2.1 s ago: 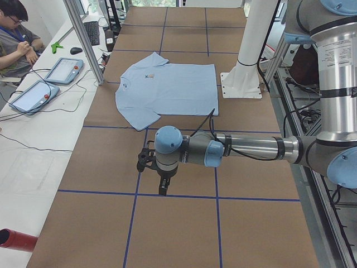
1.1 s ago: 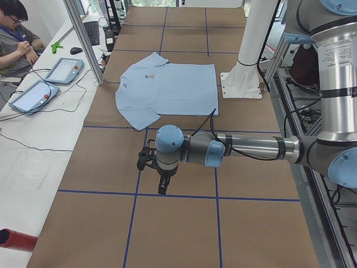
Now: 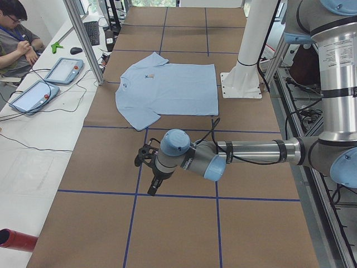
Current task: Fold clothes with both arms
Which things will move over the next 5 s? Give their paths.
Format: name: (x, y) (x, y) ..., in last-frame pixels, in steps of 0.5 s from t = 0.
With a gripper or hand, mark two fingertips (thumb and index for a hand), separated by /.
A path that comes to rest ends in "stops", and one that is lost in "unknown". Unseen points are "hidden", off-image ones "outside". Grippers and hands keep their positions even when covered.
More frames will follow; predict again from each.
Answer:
robot's left gripper: (144, 184)/(155, 167) (130, 167)/(145, 153) stops
robot's right gripper: (176, 4)/(176, 1) outside (164, 1)/outside (159, 13)/(158, 9) (153, 35)/(153, 31) (152, 51)/(152, 47) (153, 55)/(153, 52) (154, 56)/(154, 53) (153, 55)/(153, 55) (152, 55)/(152, 55) (149, 55)/(149, 55)

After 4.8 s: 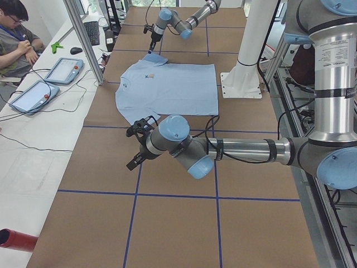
robot's left gripper: (130, 166)/(146, 153) (130, 166)/(146, 153) (130, 166)/(145, 153) (128, 163)/(144, 150) (125, 149)/(139, 135) (126, 132)/(133, 119) (132, 123)/(135, 113) (135, 126)/(136, 118) (133, 130)/(134, 122) (134, 131)/(135, 123) (136, 130)/(138, 124)
robot's right gripper: (150, 54)/(150, 54) (149, 59)/(149, 59) (152, 69)/(152, 68) (149, 69)/(150, 62) (141, 50)/(142, 43) (142, 28)/(141, 23) (145, 18)/(143, 13) stops

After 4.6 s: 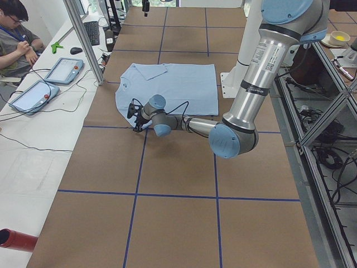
robot's left gripper: (134, 131)/(136, 123) (137, 130)/(138, 124) (137, 125)/(138, 123) (144, 105)/(144, 104) (148, 96)/(148, 96) (146, 97)/(146, 97) (148, 94)/(150, 88) (159, 92)/(163, 82) (175, 97)/(178, 85) (200, 103)/(198, 92) (213, 112)/(211, 104)
robot's right gripper: (146, 18)/(144, 13) (146, 18)/(144, 13) (146, 18)/(144, 13) (146, 18)/(144, 13) (147, 18)/(145, 13) (147, 18)/(145, 14) (151, 23)/(149, 18) (166, 36)/(166, 31) (186, 50)/(188, 46) (204, 57)/(205, 54) (208, 59)/(209, 56)

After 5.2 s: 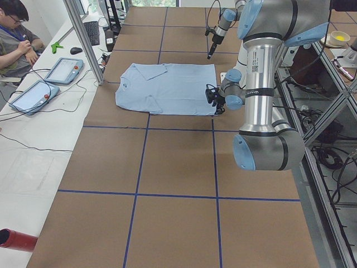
robot's left gripper: (215, 114)/(213, 107) (216, 116)/(214, 109) (216, 117)/(214, 111) (216, 116)/(215, 112) (216, 115)/(216, 113) (217, 115)/(216, 114) (217, 112)/(217, 112) (217, 111)/(217, 111) (217, 111)/(217, 111) (217, 111)/(217, 111) (217, 107)/(217, 107)
robot's right gripper: (208, 59)/(209, 56) (208, 60)/(210, 57) (209, 60)/(210, 57) (209, 60)/(210, 57) (210, 60)/(211, 57) (210, 61)/(211, 58) (212, 65)/(213, 63) stops

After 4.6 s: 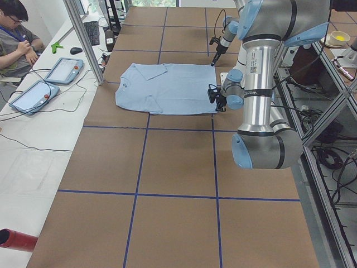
light blue T-shirt: (167, 89) (171, 87) (175, 86) (177, 85) (170, 88) (168, 89) stops
hand on the left: (27, 44)/(30, 46) (27, 44)/(30, 47) (27, 44)/(30, 47) (27, 44)/(30, 47) (27, 44)/(30, 47) (27, 44)/(30, 47) (27, 44)/(30, 47) (27, 44)/(30, 47) (27, 44)/(30, 47) (28, 51)/(31, 53) (29, 64)/(32, 66)
robot's left gripper: (217, 111)/(217, 111) (218, 101)/(218, 101) (228, 72)/(228, 72) (211, 64)/(211, 63) (179, 75)/(179, 74) (158, 91)/(158, 91) (148, 107)/(148, 107) (147, 109)/(147, 109) (149, 107)/(150, 102) (170, 109)/(172, 98) (179, 115)/(180, 105)
robot's right gripper: (212, 66)/(212, 66) (212, 61)/(212, 61) (215, 40)/(215, 40) (205, 34)/(205, 34) (180, 37)/(181, 37) (162, 49)/(162, 49) (157, 59)/(157, 59) (157, 61)/(157, 61) (156, 62)/(158, 58) (155, 61)/(158, 55) (155, 61)/(158, 55)

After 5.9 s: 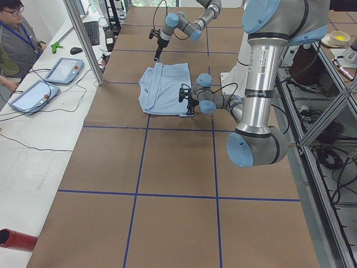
light blue T-shirt: (167, 90) (167, 92) (165, 94) (160, 99) (153, 102) (147, 105) (143, 107) stops
hand on the left: (18, 84)/(16, 90) (17, 84)/(17, 89) (16, 85)/(17, 89) (16, 86)/(16, 90) (16, 64)/(14, 66) (16, 42)/(13, 43) (14, 28)/(10, 27) (10, 34)/(5, 32) (7, 38)/(2, 37) stops
robot's left gripper: (188, 115)/(188, 108) (188, 112)/(188, 112) (184, 117)/(184, 117) (157, 123)/(158, 123) (122, 122)/(123, 122) (111, 120)/(112, 118) (112, 119)/(119, 110) (114, 118)/(121, 108) stops
robot's right gripper: (155, 61)/(158, 55) (156, 61)/(158, 55) (156, 61)/(158, 55) (155, 61)/(158, 55) (155, 61)/(158, 55) (155, 61)/(158, 55) (155, 68)/(159, 64) (159, 79)/(164, 75) (163, 84)/(167, 81) (164, 84)/(168, 81) (166, 83)/(166, 83)

